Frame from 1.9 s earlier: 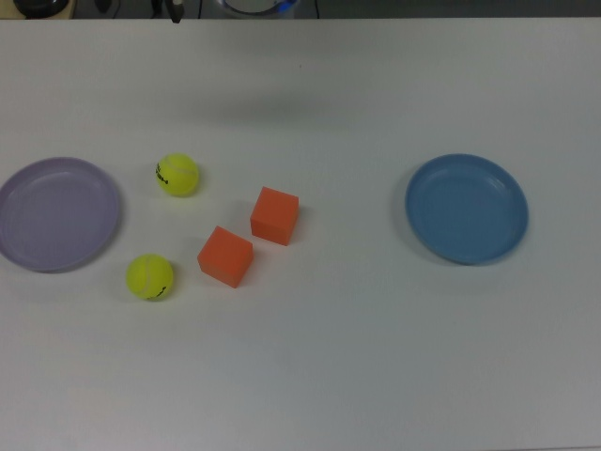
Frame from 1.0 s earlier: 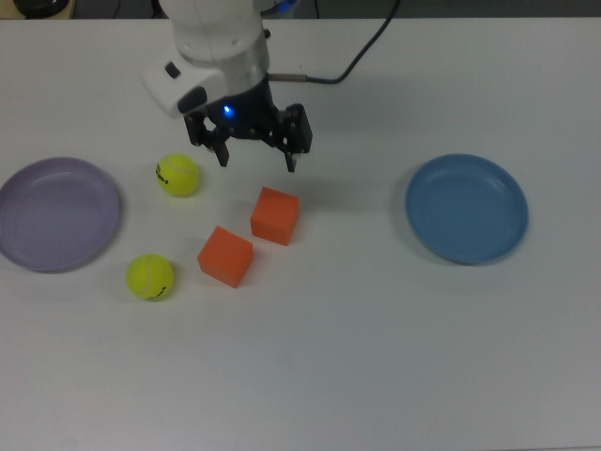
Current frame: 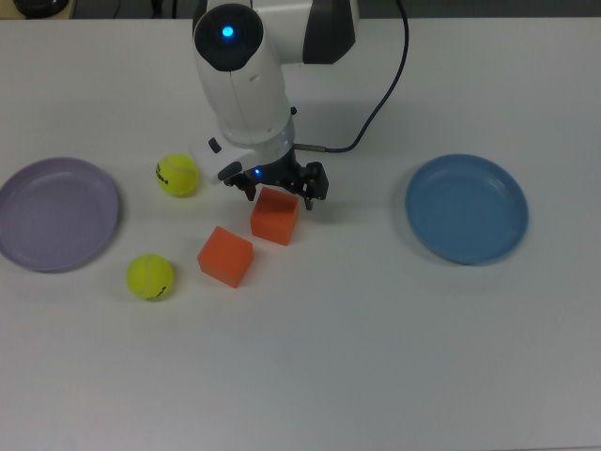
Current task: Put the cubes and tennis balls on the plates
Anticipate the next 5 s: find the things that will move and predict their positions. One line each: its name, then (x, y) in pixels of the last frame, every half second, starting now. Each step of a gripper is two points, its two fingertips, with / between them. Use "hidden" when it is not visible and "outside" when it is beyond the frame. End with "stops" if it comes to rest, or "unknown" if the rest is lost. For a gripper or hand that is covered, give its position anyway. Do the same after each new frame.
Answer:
orange cube: (275, 216) (275, 216) (275, 218) (342, 210) (439, 186) (456, 186) (444, 206) stops
gripper: (256, 198)/(309, 206) (247, 199)/(298, 211) (256, 211)/(300, 222) (319, 207)/(356, 212) (422, 183)/(462, 182) (436, 181)/(477, 181) (422, 185)/(484, 187) (278, 213)/(337, 232) (213, 223)/(266, 246) (207, 236)/(256, 258) (219, 245)/(254, 260)

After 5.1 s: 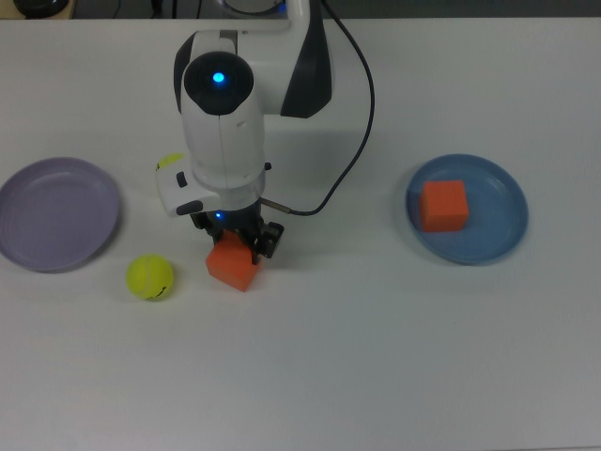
orange cube: (234, 261) (365, 225) (454, 195) (464, 186) (458, 190) (453, 189) stops
gripper: (222, 246)/(256, 260) (347, 211)/(389, 217) (434, 181)/(477, 182) (445, 174)/(486, 174) (439, 177)/(479, 178) (432, 153)/(496, 155) (317, 122)/(382, 139) (194, 134)/(249, 154) (165, 146)/(216, 164) (155, 151)/(203, 170) (156, 165)/(198, 183)

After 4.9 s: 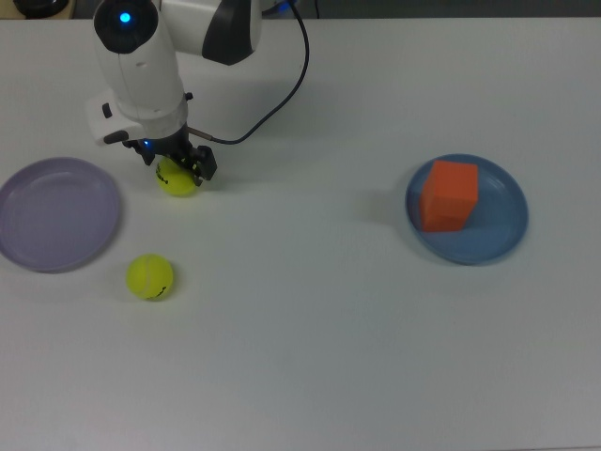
yellow tennis ball: (177, 175) (161, 176) (69, 169) (71, 194) (72, 201) (73, 203) (74, 204) hidden hidden (76, 202) (78, 188)
yellow tennis ball: (150, 276) (150, 276) (150, 276) (150, 276) (150, 276) (150, 276) (150, 276) (145, 279) (98, 268) (53, 244) (64, 238)
gripper: (154, 164)/(199, 182) (148, 171)/(182, 186) (61, 163)/(95, 181) (62, 187)/(95, 206) (41, 189)/(84, 214) (115, 221)/(163, 240) (127, 255)/(173, 274) (139, 272)/(172, 286) (82, 260)/(115, 277) (47, 235)/(77, 255) (56, 175)/(106, 195)

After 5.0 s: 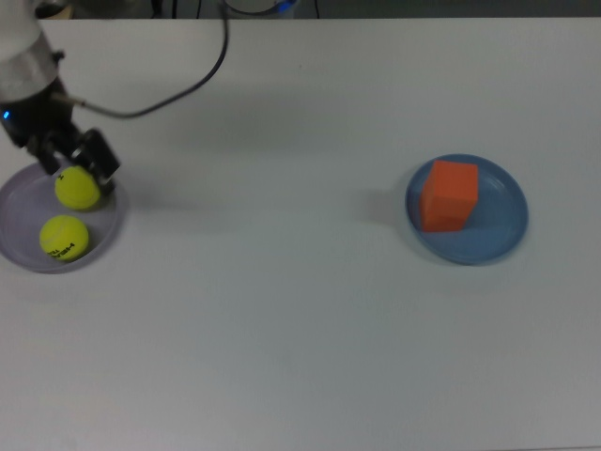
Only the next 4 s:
gripper: (56, 175)/(106, 195) (165, 133)/(228, 144) (188, 117)/(253, 126) (188, 113)/(253, 122) stops

